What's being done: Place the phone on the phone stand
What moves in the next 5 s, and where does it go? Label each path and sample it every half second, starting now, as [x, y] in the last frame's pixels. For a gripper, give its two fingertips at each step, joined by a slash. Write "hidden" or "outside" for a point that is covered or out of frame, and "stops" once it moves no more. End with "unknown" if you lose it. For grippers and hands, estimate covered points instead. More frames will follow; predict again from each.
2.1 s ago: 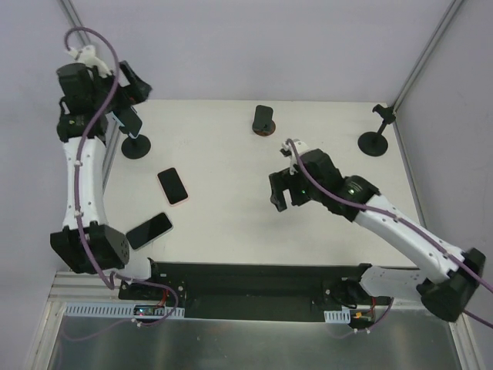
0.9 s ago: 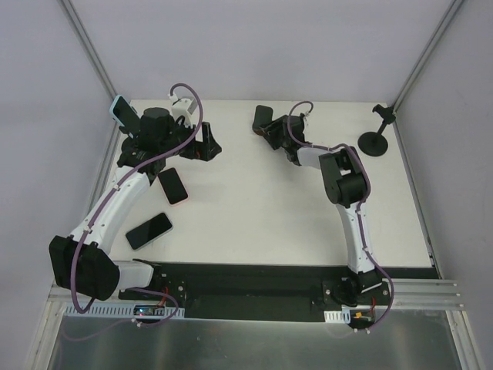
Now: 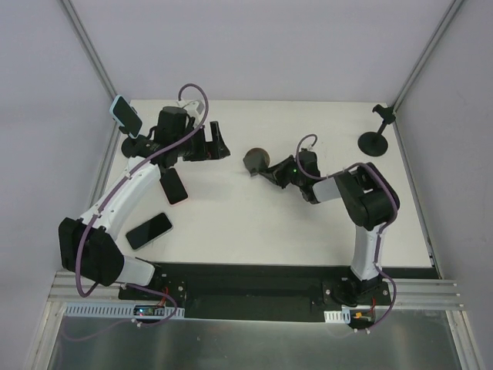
small phone stand with wooden base: [256, 161] [242, 191] [243, 196] [229, 190] [163, 181] [124, 170] [131, 168] [131, 170] stops
robot's left gripper: [208, 153]/[230, 152] [248, 188]/[258, 195] [239, 181]/[251, 192] [243, 191]/[244, 191] [152, 152]/[153, 152] [118, 154]/[118, 154] [130, 154]/[130, 154] [129, 159]/[130, 159] [118, 161]/[133, 157] [115, 171]/[124, 168] [108, 172]/[118, 169]
robot's right gripper: [260, 171]/[261, 171] [251, 198]/[251, 198] [252, 204]/[252, 204] [251, 197]/[254, 207] [251, 197]/[256, 206] [250, 205]/[255, 212] stops

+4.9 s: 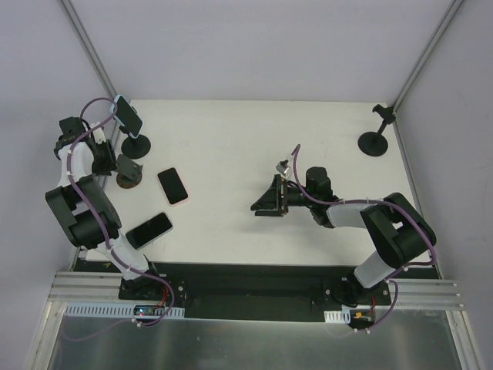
phone in pink case: [173, 186] [173, 186] [173, 186] [173, 186] [173, 186] [173, 187] [190, 194] [221, 195] [249, 198] [256, 215] [252, 227]
robot's left gripper: [111, 172]/[119, 169] [106, 193]/[131, 177] [161, 203]/[183, 186] [165, 201]/[186, 186] [164, 199]/[184, 183] [173, 195]/[182, 188] [197, 207]/[207, 193] [235, 213]/[243, 196] [241, 203]/[251, 183] [251, 175]/[263, 180] [257, 221]/[258, 224]
robot's right gripper: [251, 207]/[255, 212] [251, 208]/[256, 213] [253, 210]/[259, 214] [256, 213]/[263, 215] [257, 214]/[265, 217] [258, 216]/[268, 218] [246, 209]/[263, 205] [234, 212]/[247, 209] [255, 210]/[257, 209] [264, 228]/[264, 227] [263, 234]/[263, 233]

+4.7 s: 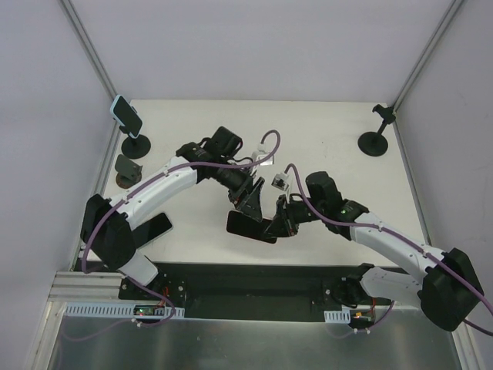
phone in pink case: [252, 227] [252, 227] [266, 195] [274, 175] [275, 175] [267, 197] [254, 215] [224, 199] [136, 174] [126, 163] [126, 159]
robot's left gripper: [259, 209]/[264, 218] [258, 222]/[259, 223] [268, 185]/[269, 187] [272, 166]/[272, 166] [274, 165]/[275, 166] [256, 164]/[263, 173] [257, 202]/[258, 205] [214, 174]/[215, 175] [127, 169]/[130, 168] [122, 157]/[124, 156] [122, 154]/[124, 153]
robot's right gripper: [263, 234]/[263, 233] [263, 233]/[265, 227] [267, 213]/[275, 201] [262, 197]/[264, 191] [262, 194]/[262, 193] [265, 223]/[265, 222] [262, 242]/[262, 241] [261, 236]/[267, 215] [268, 220]/[280, 206] [266, 230]/[274, 215] [266, 234]/[273, 216]

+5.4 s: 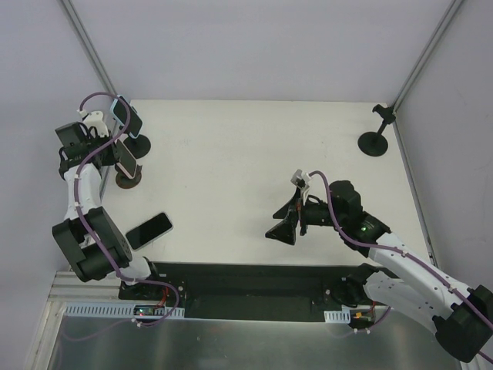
black clamp phone stand: [376, 133] [376, 133] [376, 133] [376, 133] [376, 133] [376, 132] [374, 129] [371, 127] [371, 126] [366, 128] [323, 134]
robot's left gripper: [118, 151]/[120, 151] [122, 153]/[124, 153] [97, 156]/[123, 147] [166, 151]/[191, 146] [234, 175]/[254, 193] [219, 168]/[241, 188] stops
robot's right gripper: [266, 233]/[273, 216] [266, 233]/[273, 216] [266, 233]/[274, 216] [265, 216]/[285, 211] [332, 155]/[355, 167] [396, 123]/[413, 143] [388, 104]/[390, 121] [388, 105]/[387, 115] [379, 101]/[378, 114] [374, 103]/[374, 108] [315, 114]/[316, 118]

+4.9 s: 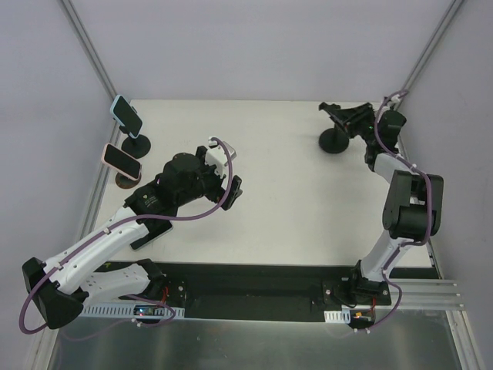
black clamp phone stand: [333, 130] [256, 157] [249, 176] stops
robot's left gripper: [220, 170]/[242, 191] [218, 174]/[241, 193] [195, 184]/[222, 192] [160, 210]/[184, 192] [151, 237]/[156, 208] [160, 246]/[155, 220] [158, 240]/[147, 216] [157, 239]/[148, 218] [155, 236]/[148, 215] [152, 235]/[148, 217] [145, 246]/[143, 222]
robot's right gripper: [330, 111]/[331, 115] [263, 139]/[263, 142] [252, 159]/[252, 161] [255, 162]/[259, 169] [264, 179]/[275, 181] [267, 188]/[278, 189] stops

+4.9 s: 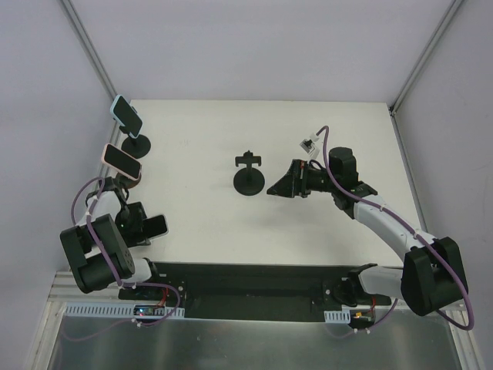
black phone with silver edge: [145, 230] [145, 229] [146, 226] [162, 226] [178, 218] [195, 203] [209, 189] [214, 182] [236, 181] [247, 180] [254, 184]
robot's left gripper: [146, 246]/[143, 222] [144, 241]/[143, 218] [150, 237]/[147, 219] [161, 236]/[163, 216] [173, 222]/[184, 204] [192, 194]/[206, 188] [205, 193]/[222, 194] [210, 187]/[226, 187] [222, 177]/[232, 183] [244, 176]/[242, 182] [240, 161]/[245, 169]
robot's right gripper: [268, 191]/[278, 190] [268, 191]/[278, 190] [268, 191]/[278, 190] [278, 200]/[292, 196] [279, 216]/[295, 213] [244, 231]/[261, 222] [219, 215]/[236, 204] [217, 203]/[217, 203] [239, 198]/[240, 198] [246, 204]/[247, 203] [259, 207]/[259, 206]

